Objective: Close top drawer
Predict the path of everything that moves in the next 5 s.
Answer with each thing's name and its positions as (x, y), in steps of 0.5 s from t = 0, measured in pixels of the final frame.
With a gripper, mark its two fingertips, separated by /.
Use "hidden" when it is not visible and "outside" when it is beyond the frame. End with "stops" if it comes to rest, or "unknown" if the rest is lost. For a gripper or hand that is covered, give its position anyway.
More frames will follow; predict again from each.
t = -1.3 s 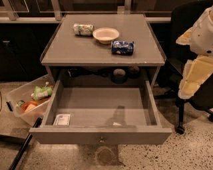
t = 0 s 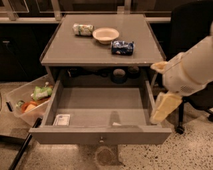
gray drawer with metal knob: (102, 107) (102, 107) (102, 107) (102, 107) (102, 107) (102, 107) (102, 106) (102, 105) (102, 99) (102, 89) (103, 83)
white gripper with yellow fingers: (151, 67)/(153, 122) (139, 79)/(138, 130) (132, 87)/(129, 134) (127, 94)/(123, 138) (125, 96)/(121, 139) (126, 96)/(120, 138) (125, 96)/(119, 136) (123, 95)/(118, 133) (120, 98)/(117, 124) (118, 96)/(117, 106) (118, 89)/(118, 93)

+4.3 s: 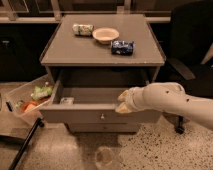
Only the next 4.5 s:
gray drawer with metal knob: (102, 91) (102, 85) (103, 83) (103, 83) (103, 83) (103, 83) (103, 81) (103, 80) (103, 75) (103, 72)
white gripper with yellow fingers: (118, 99)/(116, 111) (118, 91)/(117, 97) (119, 90)/(119, 94) (121, 94)/(120, 98) (120, 102)/(119, 105) (118, 104)/(118, 107) (118, 100)/(117, 103) (118, 96)/(116, 103) (121, 86)/(115, 107) (123, 78)/(114, 110)

